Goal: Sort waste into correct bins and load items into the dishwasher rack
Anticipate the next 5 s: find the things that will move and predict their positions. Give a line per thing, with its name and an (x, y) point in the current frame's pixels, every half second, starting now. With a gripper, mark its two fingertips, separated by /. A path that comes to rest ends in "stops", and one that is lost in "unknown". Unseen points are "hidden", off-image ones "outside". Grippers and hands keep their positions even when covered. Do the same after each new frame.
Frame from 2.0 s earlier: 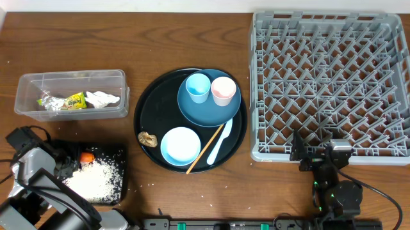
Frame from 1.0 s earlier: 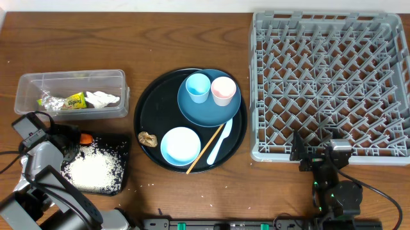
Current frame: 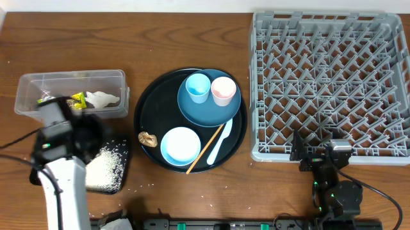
brown food scrap: (148, 139) (148, 139) (148, 139) (148, 139) (148, 139) (148, 139) (148, 139) (148, 139) (148, 137) (136, 136) (95, 152)
robot's left gripper: (97, 141)/(107, 126) (134, 141)/(150, 134) (137, 141)/(153, 136) (138, 139)/(152, 134) (134, 137)/(148, 133) (135, 137)/(146, 134) (136, 138)/(145, 136) (139, 137)/(143, 136) (140, 136)/(141, 136) (127, 131)/(128, 130) (78, 155)/(79, 154)

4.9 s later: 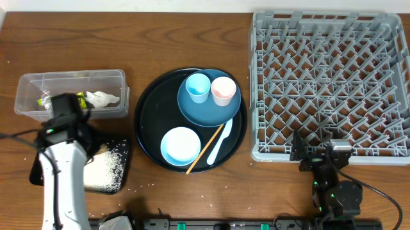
brown food scrap: (97, 149) (88, 160) (88, 160) hidden (88, 160) (88, 160) (88, 160) hidden (88, 160) stops
light blue cup: (198, 88) (198, 88) (198, 88) (198, 88) (198, 88) (199, 91) (182, 84) (162, 74) (173, 69) (176, 71) (181, 72)
robot's left gripper: (85, 152)/(86, 151) (67, 168)/(76, 153) (98, 106)/(109, 96) (172, 84)/(185, 79) (182, 90)/(193, 85) (187, 91)/(188, 90) (175, 86)/(175, 86) (145, 74)/(145, 74) (161, 68)/(161, 68) (163, 67)/(163, 67) (163, 63)/(163, 63)
robot's right gripper: (297, 131)/(330, 130) (296, 131)/(330, 130) (296, 131)/(330, 130) (296, 131)/(330, 130) (296, 131)/(330, 130) (296, 131)/(330, 130) (296, 131)/(330, 130) (297, 131)/(331, 129) (282, 136)/(313, 125) (266, 108)/(285, 84) (255, 88)/(253, 66)

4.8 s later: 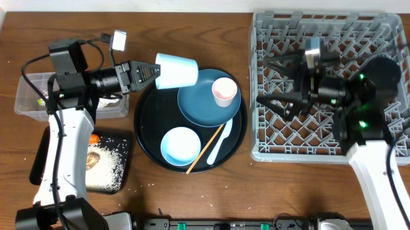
light blue cup: (176, 72) (188, 72) (197, 71) (197, 71) (197, 70) (197, 71) (196, 71) (196, 73) (203, 66) (240, 44) (289, 21)
robot's left gripper: (163, 67)/(163, 67) (174, 63)/(174, 64) (185, 64)/(185, 64) (185, 63)/(185, 64) (185, 64)/(185, 64) (185, 64)/(185, 64) (185, 64)/(185, 65) (185, 66)/(185, 66) (185, 71)/(185, 71) (163, 56)/(164, 56) (162, 55)/(163, 55)
robot's right gripper: (259, 96)/(261, 65) (240, 85)/(238, 69) (225, 88)/(223, 71) (213, 95)/(211, 73) (208, 95)/(208, 68) (207, 92)/(208, 67) (202, 88)/(203, 70) (202, 86)/(202, 70) (204, 85)/(204, 70) (242, 53)/(243, 47) (299, 21)/(301, 25)

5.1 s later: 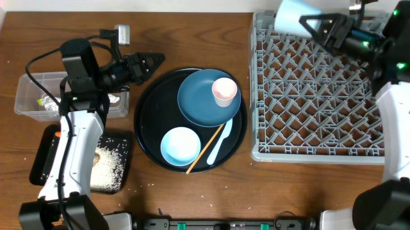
light blue cup: (297, 18) (293, 30) (283, 52) (281, 59) (275, 66) (271, 72) (271, 75) stops
robot's left gripper: (162, 55)/(163, 55) (155, 71)/(156, 71) (148, 86)/(149, 86) (145, 87)/(146, 87) (146, 89)/(147, 89) (146, 89)/(147, 89) (147, 89)/(150, 88) (181, 83)/(186, 82) (191, 76)/(200, 75) (194, 75)/(212, 74) (187, 76)/(213, 73)
robot's right gripper: (302, 23)/(306, 29) (290, 35)/(306, 35) (279, 52)/(294, 52) (278, 57)/(292, 58) (275, 63)/(290, 64) (266, 71)/(281, 71) (262, 65)/(290, 65) (275, 50)/(309, 52) (285, 59)/(319, 63) (286, 63)/(320, 66) (286, 65)/(320, 68)

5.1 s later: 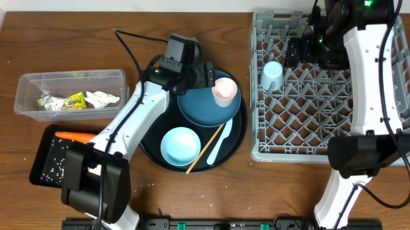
pink cup: (224, 91) (224, 91) (224, 91) (224, 92) (224, 93) (219, 92) (205, 68) (199, 59) (197, 55) (198, 47) (198, 42)
robot's left gripper: (187, 76)/(212, 73) (193, 77)/(212, 73) (207, 86)/(221, 84) (211, 89)/(221, 88) (211, 92)/(218, 92) (208, 90)/(208, 90) (189, 65)/(190, 65) (182, 53)/(182, 53) (185, 55)/(186, 55) (185, 42)/(186, 42) (185, 35)/(185, 35)
robot's right gripper: (286, 65)/(320, 68) (286, 65)/(320, 68) (286, 65)/(320, 68) (286, 65)/(320, 68) (286, 65)/(320, 68) (282, 65)/(315, 68) (274, 66)/(304, 66) (256, 62)/(275, 59) (247, 62)/(259, 56) (230, 71)/(231, 54) (229, 66)/(225, 42)

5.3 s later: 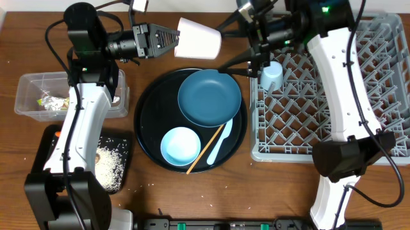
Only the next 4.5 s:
pink cup: (198, 40) (197, 40) (196, 38) (195, 37) (193, 39) (213, 20) (271, 31) (306, 47) (312, 56) (313, 60)
robot's left gripper: (185, 34)/(185, 34) (185, 34)/(185, 34) (184, 34)/(184, 34) (183, 35)/(183, 35) (185, 42)/(185, 42) (158, 35)/(159, 35) (155, 41)/(155, 41) (163, 70)/(164, 70) (166, 78)/(166, 78) (160, 94)/(161, 93)
robot's right gripper: (219, 67)/(213, 36) (214, 59)/(209, 36) (203, 55)/(198, 33) (202, 50)/(199, 37) (203, 46)/(200, 32) (219, 28)/(222, 19) (283, 33)/(298, 31) (308, 50)/(326, 52) (305, 58)/(323, 61) (308, 60)/(325, 62)

